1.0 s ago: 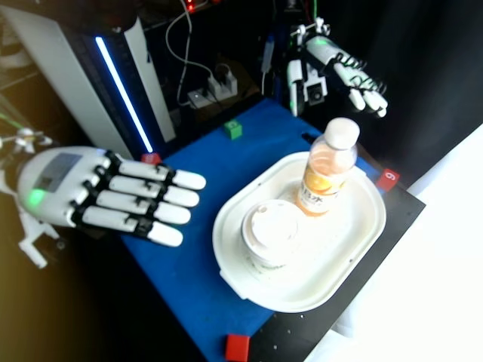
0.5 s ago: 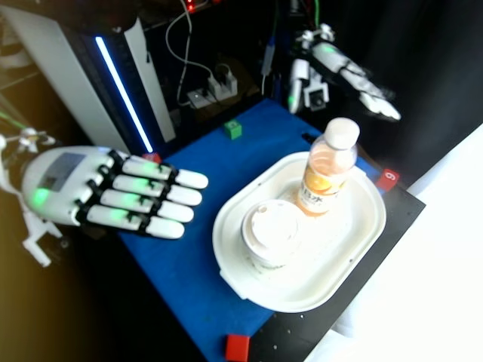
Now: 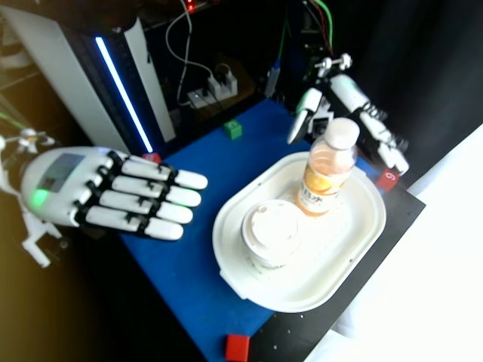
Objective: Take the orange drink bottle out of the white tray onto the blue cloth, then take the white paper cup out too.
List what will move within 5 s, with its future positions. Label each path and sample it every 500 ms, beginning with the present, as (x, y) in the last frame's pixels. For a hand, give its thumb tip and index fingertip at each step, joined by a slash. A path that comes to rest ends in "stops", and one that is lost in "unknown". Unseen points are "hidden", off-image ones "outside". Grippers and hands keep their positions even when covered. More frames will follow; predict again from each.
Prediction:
orange drink bottle: (327, 170) (323, 170) (317, 154) (293, 117) (265, 106) (260, 127) stops
left robot hand: (137, 169)/(205, 182) (137, 170)/(204, 184) (136, 172)/(203, 187) (137, 173)/(204, 189) (140, 172)/(207, 187) (140, 173)/(207, 188) (149, 174)/(219, 191) (175, 175)/(250, 192) (235, 192)/(314, 209) (253, 201)/(333, 227) (252, 203)/(321, 229)
right robot hand: (291, 142)/(391, 165) (293, 169)/(355, 179) (286, 158)/(339, 167) (265, 127)/(309, 137) (244, 115)/(278, 129) (241, 123)/(279, 144) (247, 105)/(305, 126) (272, 94)/(338, 100) (283, 98)/(345, 91) (284, 98)/(349, 88) (285, 98)/(349, 88)

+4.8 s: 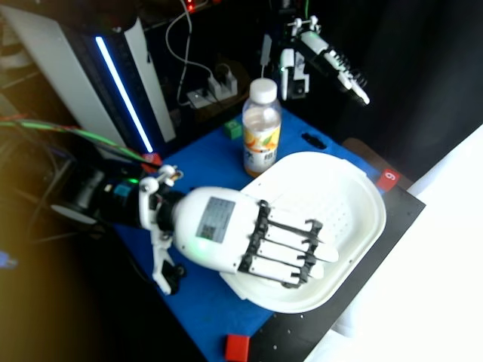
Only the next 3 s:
white paper cup with lid: hidden hidden (241, 198) (198, 157) (192, 164) (186, 171) (180, 178)
left robot hand: (253, 204)/(328, 235) (250, 202)/(309, 222) (218, 166)/(287, 173) (172, 127)/(230, 136) (165, 128)/(225, 129) (158, 130)/(219, 122) (151, 132)/(214, 115)
right robot hand: (285, 98)/(349, 87) (286, 99)/(349, 89) (287, 99)/(350, 88) (289, 99)/(352, 88) (291, 97)/(358, 88) (293, 94)/(365, 87) (294, 92)/(371, 87)

